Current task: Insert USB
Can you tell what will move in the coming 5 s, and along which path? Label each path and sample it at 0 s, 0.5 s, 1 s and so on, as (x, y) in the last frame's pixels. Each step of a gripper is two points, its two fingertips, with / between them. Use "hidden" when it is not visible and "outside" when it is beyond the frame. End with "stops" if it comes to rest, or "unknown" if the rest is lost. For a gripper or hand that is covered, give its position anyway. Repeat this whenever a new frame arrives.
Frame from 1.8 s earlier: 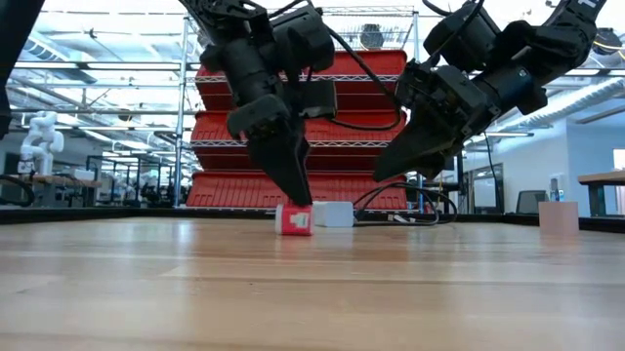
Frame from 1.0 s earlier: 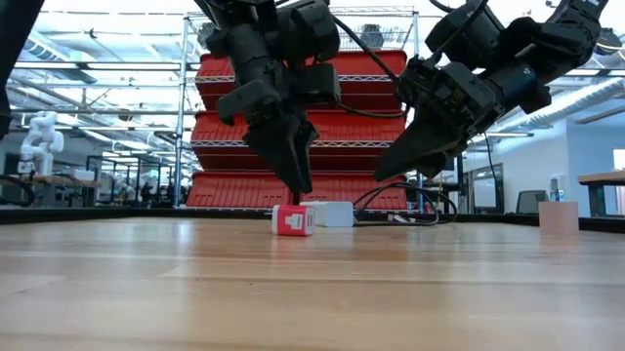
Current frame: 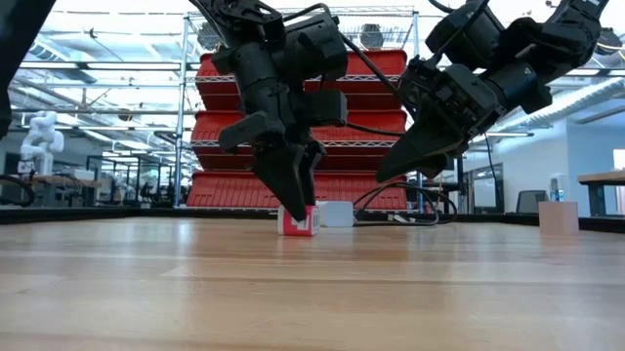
red and white USB charger: (298, 220) (331, 163) (357, 142) hidden hidden hidden hidden hidden hidden hidden (335, 152)
pale pink USB charger: (559, 217) (559, 217) (559, 217) (572, 221) (585, 225) stops
robot's left gripper: (307, 216)/(299, 218) (335, 153)/(334, 152) (347, 123)/(347, 118) (329, 128)/(328, 128) (321, 158)/(321, 158) (329, 154)/(329, 154) (329, 157)/(329, 157) (328, 158)/(328, 158) (327, 160)/(327, 160) (327, 140)/(327, 140) (307, 101)/(307, 100)
robot's right gripper: (380, 165)/(375, 179) (399, 150)/(394, 160) (374, 117)/(374, 126) (367, 135)/(370, 142) (404, 151)/(409, 162) (563, 150)/(562, 156) outside/(616, 171) outside outside (450, 209)/(448, 208) (329, 139)/(329, 141)

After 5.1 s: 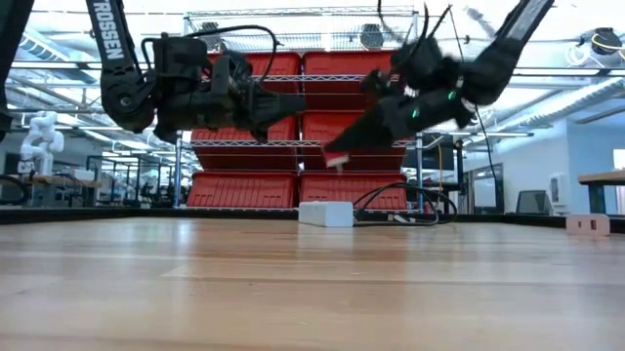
red and white USB charger: (335, 152) (326, 163) (316, 174) (311, 173) (316, 178) (310, 183) (302, 183) (300, 187) (291, 176) (294, 189) (291, 186)
white power strip: (326, 214) (320, 214) (314, 214) (308, 214) (306, 214) (299, 214) (294, 214) (291, 214) (288, 214) (272, 213) (266, 213)
robot's left gripper: (304, 102)/(304, 102) (303, 104)/(303, 104) (302, 147)/(302, 147) (292, 182)/(292, 182) (279, 194)/(279, 194) (273, 194)/(273, 194) (275, 194)/(275, 194) (262, 199)/(263, 199) (265, 198)/(265, 198) (268, 197)/(269, 197) (277, 189)/(277, 188)
robot's right gripper: (323, 149)/(323, 151) (318, 177)/(319, 179) (306, 181)/(308, 185) (301, 171)/(302, 172) (305, 168)/(307, 169) (301, 183)/(304, 185) (293, 163)/(296, 165) (295, 188)/(299, 189) (276, 174)/(278, 176) (285, 189)/(289, 191) (276, 187)/(280, 189)

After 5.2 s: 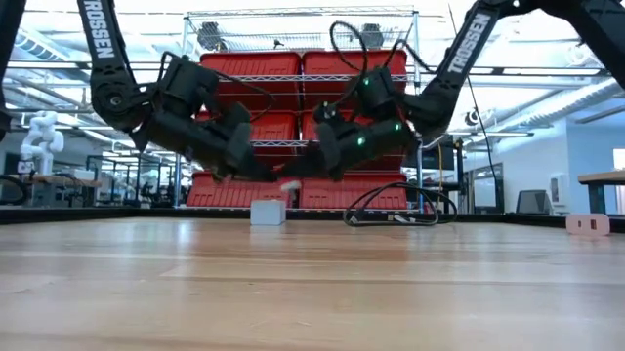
red and white USB charger: (287, 177) (299, 104) (299, 104) (297, 102) (293, 95) (291, 92) (291, 92) (290, 93) (289, 98) (288, 104) (287, 110)
robot's left gripper: (281, 179)/(282, 179) (280, 99)/(280, 98) (292, 102)/(289, 88) (291, 125)/(291, 114) (293, 107)/(291, 94) (308, 110)/(308, 97) (314, 103)/(313, 94) (314, 103)/(314, 94) (309, 114)/(308, 106) (308, 122)/(306, 114) (306, 128)/(305, 120)
robot's right gripper: (274, 168)/(277, 170) (288, 97)/(289, 102) (286, 93)/(288, 99) (282, 81)/(283, 88) (281, 78)/(282, 85) (281, 80)/(282, 87) (281, 83)/(282, 90) (284, 82)/(286, 93) (309, 68)/(310, 79) (297, 86)/(300, 97) (287, 95)/(291, 109)

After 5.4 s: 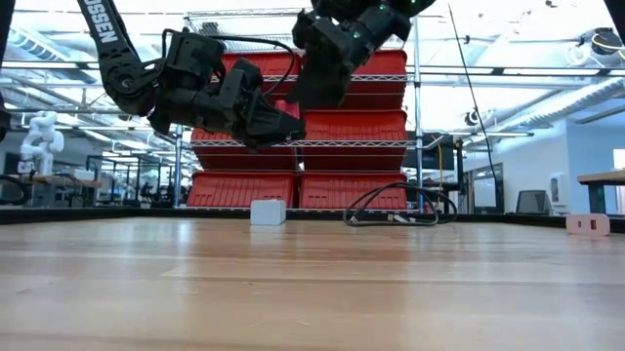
robot's left gripper: (305, 133)/(304, 126) (306, 133)/(304, 126) (306, 136)/(304, 128) (305, 141)/(304, 134) (305, 142)/(304, 136) (305, 143)/(303, 136) (304, 146)/(303, 139) (304, 145)/(303, 139) (303, 148)/(302, 142) (302, 150)/(302, 145) (297, 153)/(297, 145)
robot's right gripper: (285, 102)/(288, 113) (287, 104)/(289, 113) (283, 110)/(284, 116) (289, 115)/(290, 121) (302, 113)/(302, 123) (294, 107)/(295, 118) (291, 114)/(293, 126) (290, 120)/(292, 126) (290, 122)/(291, 127) (291, 123)/(292, 127) (285, 111)/(286, 115)

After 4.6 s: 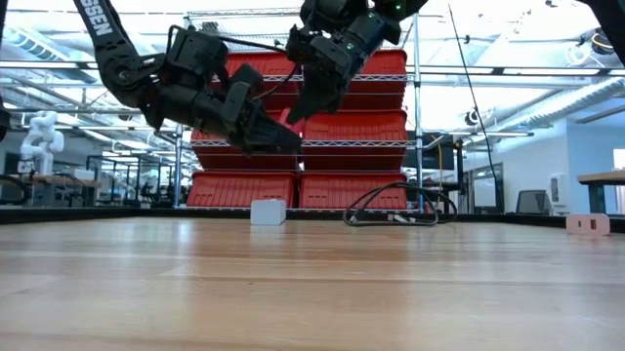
red and white USB charger: (289, 125) (287, 113) (294, 116) (302, 141) (315, 138) (329, 129) (321, 153) (325, 173) (325, 176) (327, 180) (325, 172)
white power strip: (268, 213) (268, 213) (268, 213) (268, 213) (268, 213) (293, 214) (310, 215) (317, 215) (318, 215) (328, 215) (324, 214)
robot's left gripper: (300, 148)/(300, 143) (296, 154)/(297, 147) (261, 144)/(262, 138) (248, 172)/(255, 172) (268, 198)/(269, 198) (285, 203)/(285, 203) (293, 207)/(293, 207) stops
robot's right gripper: (290, 120)/(291, 124) (285, 109)/(287, 113) (293, 114)/(295, 118) (298, 137)/(299, 140) (317, 135)/(317, 138) (334, 120)/(333, 125) (320, 147)/(316, 149) (328, 172)/(325, 172) (327, 172)/(323, 172) (330, 180)/(325, 178) (328, 166)/(324, 164)

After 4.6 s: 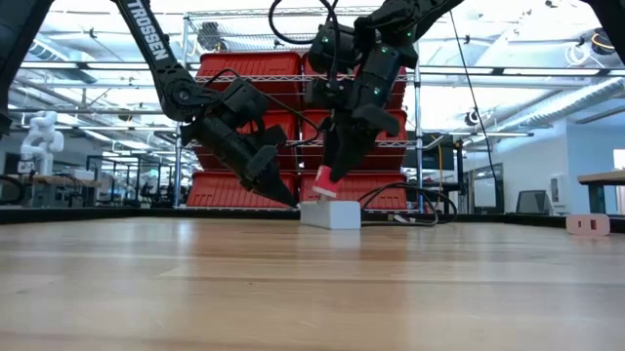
red and white USB charger: (327, 181) (325, 170) (327, 179) (330, 184) (334, 181) (365, 182) (357, 167) (349, 207) (347, 219) (352, 219) (353, 219)
white power strip: (330, 214) (323, 214) (321, 214) (323, 214) (328, 215) (316, 214) stops
robot's left gripper: (295, 204)/(296, 204) (296, 204)/(296, 204) (295, 204)/(295, 204) (296, 205)/(296, 205) (301, 203)/(301, 203) (300, 204)/(300, 204) (309, 180)/(309, 180) (292, 185)/(292, 185) (296, 184)/(296, 184) (302, 178)/(302, 178) (303, 177)/(303, 177)
robot's right gripper: (332, 179)/(327, 178) (328, 166)/(324, 163) (332, 186)/(327, 183) (357, 194)/(350, 193) (350, 188)/(342, 188) (385, 185)/(378, 184) (372, 171)/(366, 172) (361, 212)/(355, 214) (361, 222)/(355, 222) (375, 173)/(365, 178) (390, 184)/(387, 185)

